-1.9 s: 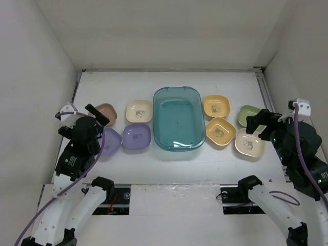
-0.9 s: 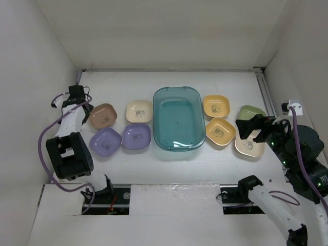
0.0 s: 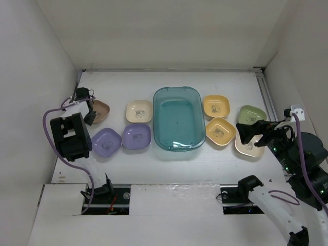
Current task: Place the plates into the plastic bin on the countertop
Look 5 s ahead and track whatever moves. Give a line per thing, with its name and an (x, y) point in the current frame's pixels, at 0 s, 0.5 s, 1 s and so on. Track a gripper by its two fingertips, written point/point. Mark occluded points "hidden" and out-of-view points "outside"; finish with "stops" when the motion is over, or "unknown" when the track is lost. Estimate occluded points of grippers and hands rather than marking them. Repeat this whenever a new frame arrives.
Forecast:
brown plate: (97, 112) (120, 72) (171, 93) (172, 112) (173, 116) stops
yellow plate: (216, 106) (216, 106) (216, 106) (216, 106) (216, 106) (216, 106) (220, 93) (204, 75) (181, 100) (174, 116) (175, 116)
cream plate: (139, 112) (139, 112) (139, 112) (139, 112) (139, 112) (139, 112) (139, 112) (139, 112) (139, 112) (139, 112) (137, 106)
robot's left gripper: (90, 124)/(90, 123) (109, 83)/(110, 83) (158, 100)/(159, 100) (160, 114)/(171, 111) (155, 95)/(173, 92) (144, 95)/(163, 91) (140, 100)/(159, 96) (115, 113)/(130, 103) (119, 118)/(134, 109) (122, 118)/(135, 111) (129, 113)/(130, 113)
robot's right gripper: (237, 122)/(257, 120) (239, 119)/(260, 119) (233, 116)/(252, 121) (230, 100)/(247, 107) (220, 98)/(234, 102) (223, 106)/(231, 108) (232, 95)/(232, 95) (214, 80)/(214, 80) (187, 112)/(187, 112) (178, 108)/(192, 115) (177, 93)/(194, 100)

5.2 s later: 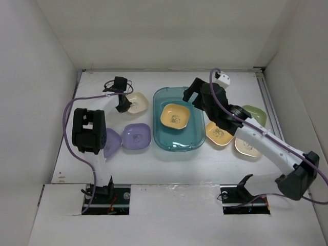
cream plate: (135, 103) (145, 88) (176, 111) (174, 116) stops
yellow plate: (220, 131) (220, 131) (220, 131) (220, 131) (219, 131) (217, 125) (209, 109) (197, 90) (175, 109) (173, 115) (173, 115)
robot's left gripper: (125, 110)/(126, 110) (134, 91)/(135, 90) (163, 112)/(165, 112) (157, 99)/(174, 99) (149, 89)/(168, 88) (147, 90)/(166, 88) (134, 97)/(153, 93) (122, 126)/(140, 119) (123, 130)/(141, 124) (122, 129)/(139, 124) (121, 131)/(137, 125)
robot's right gripper: (186, 91)/(203, 99) (225, 109)/(241, 119) (231, 124)/(247, 133) (227, 131)/(242, 140) (222, 136)/(233, 144) (220, 137)/(221, 137) (228, 116)/(228, 116) (212, 98)/(212, 98) (185, 113)/(189, 114) (175, 102)/(190, 106) (178, 105)/(193, 108)

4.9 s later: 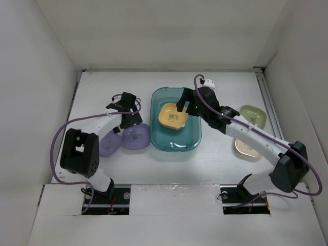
purple plate: (137, 136) (138, 136) (138, 123) (132, 107) (155, 93) (171, 103) (173, 111) (174, 114) stops
green plate: (252, 117) (252, 117) (252, 117) (252, 117) (252, 117) (252, 117) (252, 117) (252, 117) (249, 117) (219, 101) (190, 105)
robot's left gripper: (120, 130)/(137, 124) (124, 131)/(134, 127) (125, 126)/(127, 125) (115, 110)/(115, 110) (139, 83)/(140, 83) (161, 97)/(162, 97) (156, 97)/(173, 97) (116, 96)/(134, 88) (108, 110)/(126, 100) (95, 124)/(110, 111) (93, 127)/(108, 114)
robot's right gripper: (177, 104)/(193, 107) (177, 106)/(193, 108) (178, 105)/(193, 108) (186, 104)/(201, 108) (219, 96)/(234, 103) (237, 101)/(253, 109) (237, 106)/(251, 114) (237, 101)/(250, 109) (239, 108)/(239, 108) (214, 90)/(214, 90) (173, 90)/(173, 90)

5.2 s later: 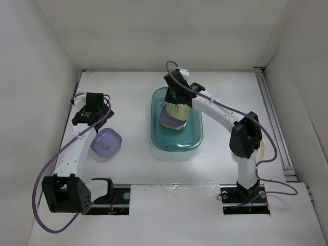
purple plate: (106, 142) (106, 142) (106, 142) (108, 141) (113, 123) (146, 102) (168, 103) (173, 112) stops
cream plate: (250, 148) (250, 148) (250, 148) (250, 148) (250, 148) (250, 148) (250, 148) (250, 148) (250, 148) (248, 140) (243, 120)
robot's left gripper: (91, 129)/(106, 115) (94, 133)/(108, 119) (104, 146)/(116, 131) (113, 137)/(122, 126) (117, 119)/(118, 119) (155, 78)/(155, 78) (179, 101)/(180, 101) (180, 105)/(189, 106) (163, 87)/(184, 86) (135, 100)/(155, 96) (126, 109)/(145, 104)
robot's right gripper: (168, 99)/(168, 99) (152, 95)/(170, 99) (161, 87)/(179, 89) (169, 95)/(186, 97) (220, 94)/(236, 100) (242, 110)/(257, 119) (244, 111)/(260, 120) (244, 111)/(260, 120) (234, 128)/(249, 137) (234, 137)/(238, 139) (241, 114)/(241, 114)

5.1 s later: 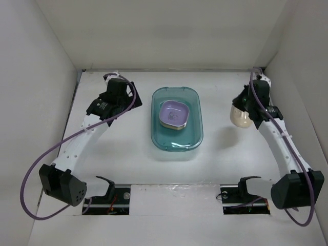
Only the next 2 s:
cream plate: (241, 115) (192, 107) (175, 112) stops
robot's left gripper: (119, 108)/(138, 101) (100, 110)/(118, 100) (101, 113)/(119, 103) (99, 113)/(117, 104) (82, 117)/(100, 104)
robot's right gripper: (234, 101)/(234, 101) (174, 92)/(174, 92) (161, 89)/(176, 98) (171, 81)/(191, 86) (224, 105)/(247, 106)

